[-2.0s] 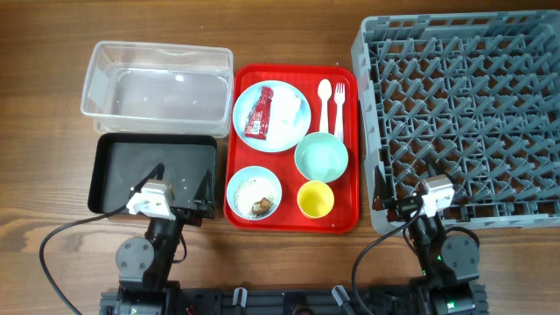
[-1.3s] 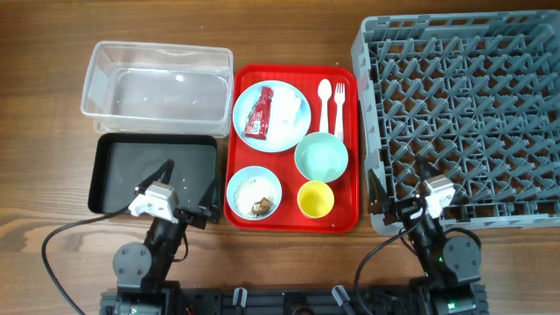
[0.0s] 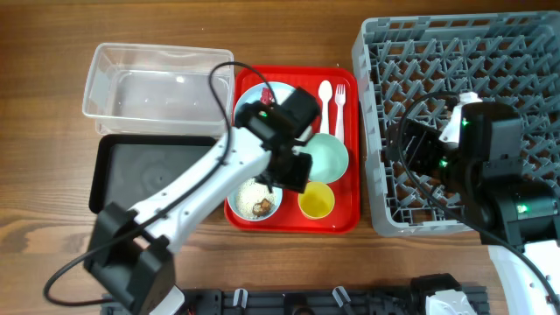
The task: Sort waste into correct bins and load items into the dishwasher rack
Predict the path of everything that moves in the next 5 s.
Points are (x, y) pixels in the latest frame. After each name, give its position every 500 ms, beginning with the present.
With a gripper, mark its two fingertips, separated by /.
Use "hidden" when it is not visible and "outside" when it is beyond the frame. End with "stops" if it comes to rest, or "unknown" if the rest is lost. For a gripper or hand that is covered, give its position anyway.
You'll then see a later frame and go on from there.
yellow cup: (315, 199) (309, 203) (300, 162) (295, 122) (299, 126) (304, 130) (316, 125) (390, 158) (401, 177) stops
robot's left gripper: (281, 182)/(303, 188) (301, 198)/(301, 198) (277, 135)/(278, 135) (284, 130)/(284, 130) (288, 133)/(288, 133) (297, 138)/(297, 138) (298, 140)/(298, 133) (286, 135)/(303, 127) (275, 142)/(299, 133) (251, 184)/(286, 185) (266, 190)/(279, 192)
robot's right gripper: (391, 129)/(435, 148) (392, 130)/(436, 150) (340, 130)/(368, 121) (297, 137)/(314, 117) (297, 146)/(312, 117) (297, 143)/(306, 118) (300, 140)/(308, 119) (397, 161)/(425, 170) (398, 175)/(438, 187) (398, 114)/(440, 129) (395, 123)/(436, 137)

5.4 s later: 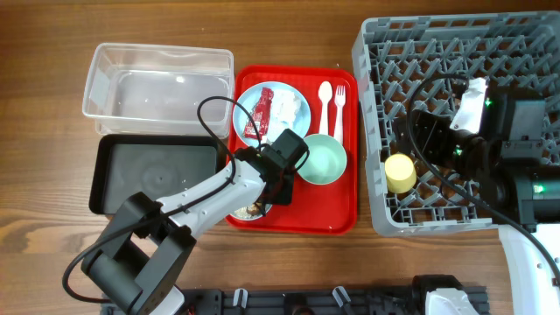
light blue bowl: (248, 193) (251, 187) (239, 173) (198, 164) (193, 153) (191, 154) (203, 160) (234, 172) (258, 186) (267, 192) (266, 192)
brown food scrap: (255, 207) hidden (246, 188) (188, 173) (178, 171) (180, 170) (180, 170) (180, 170) (180, 170) hidden hidden
white rice: (248, 196) hidden (239, 177) (185, 166) (179, 186) stops
robot's left gripper: (264, 192)/(282, 194) (277, 195)/(277, 195) (269, 174)/(269, 174) (210, 144)/(210, 144) (191, 135)/(191, 135) (187, 136)/(187, 136) (194, 140)/(194, 140) (265, 175)/(265, 175) (268, 188)/(298, 192) (253, 102)/(283, 102) (259, 117)/(276, 120)

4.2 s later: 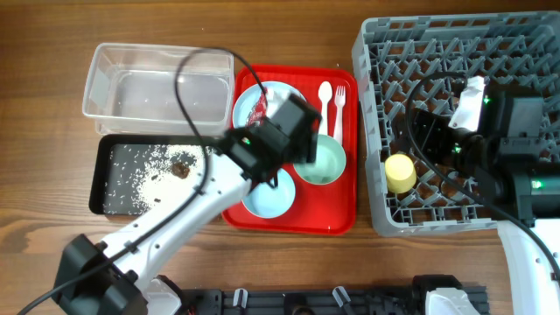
red wrapper: (259, 114) hidden hidden hidden (198, 96) stops
crumpled white napkin: (285, 107) (290, 106) (294, 106) (293, 106) (291, 106) hidden hidden hidden hidden hidden (166, 106)
robot's left gripper: (269, 139)/(308, 143) (254, 116)/(280, 119) (266, 119)/(266, 119) (232, 82)/(232, 82) (204, 87)/(234, 85) (280, 104)/(294, 106) (246, 78)/(247, 78) (180, 99)/(219, 89) (165, 115)/(217, 107) (171, 122)/(222, 115) (126, 121)/(179, 106)

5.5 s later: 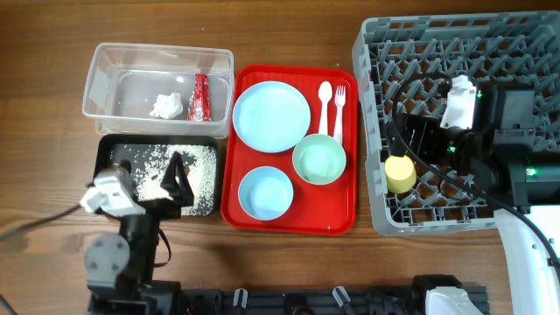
light blue bowl: (266, 192) (266, 192) (266, 192) (268, 192) (270, 191) (276, 192) (278, 193) (278, 197) (362, 138) (450, 93) (477, 100)
robot's left gripper: (129, 160)/(177, 153) (152, 169)/(194, 165) stops
robot's right gripper: (385, 128)/(430, 138) (385, 128)/(430, 137) (386, 124)/(430, 133) (316, 159)/(358, 145) (277, 192)/(298, 184) (282, 193)/(293, 187) (300, 199)/(317, 192) (307, 200)/(307, 200) (376, 130)/(377, 130) (486, 93)/(486, 93) (509, 108)/(509, 108)

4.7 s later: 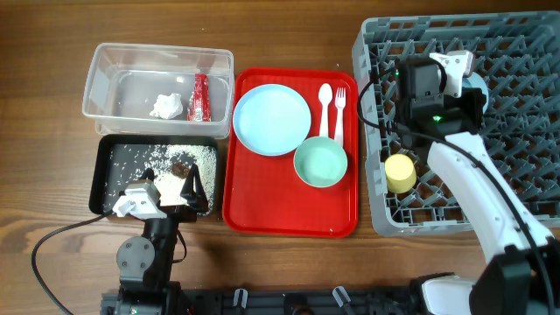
light blue bowl: (466, 94) (485, 104) (471, 96) (476, 89) (481, 84) (480, 92) (466, 101) (453, 108) (440, 114) stops
mint green bowl: (320, 162) (320, 162) (320, 162) (320, 162) (320, 162) (320, 162) (320, 162) (320, 162) (320, 162) (321, 149) (430, 98)
robot's right gripper: (487, 98)/(487, 98) (503, 106)/(503, 106) (480, 97)/(480, 97) (496, 93)/(496, 93) (495, 84)/(495, 84) (497, 91)/(497, 90) (468, 96)/(473, 94) (360, 118)/(377, 107) (326, 145)/(346, 141) (340, 154)/(340, 154) (457, 100)/(457, 100)

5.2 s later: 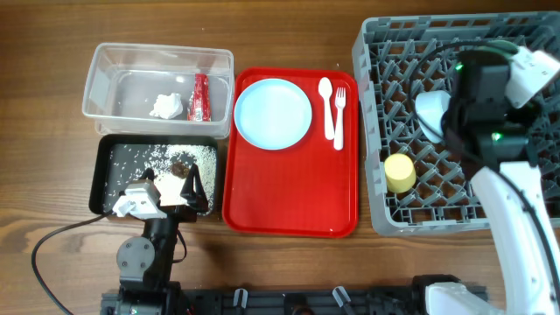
mint green bowl: (502, 70) hidden (528, 99) (508, 104) (484, 114) stops
light blue plate: (273, 114) (273, 114) (273, 114) (273, 114) (273, 114) (274, 115) (279, 123) (364, 68) (420, 54) (427, 51) (417, 55)
robot's right gripper: (536, 93)/(536, 94) outside (546, 102)/(546, 102) (489, 94)/(505, 92) (283, 129)/(305, 123) (305, 127)/(321, 133) (316, 140)/(317, 140) (406, 69)/(406, 69) (478, 42)/(478, 42) (455, 30)/(456, 30) (379, 48)/(416, 28)

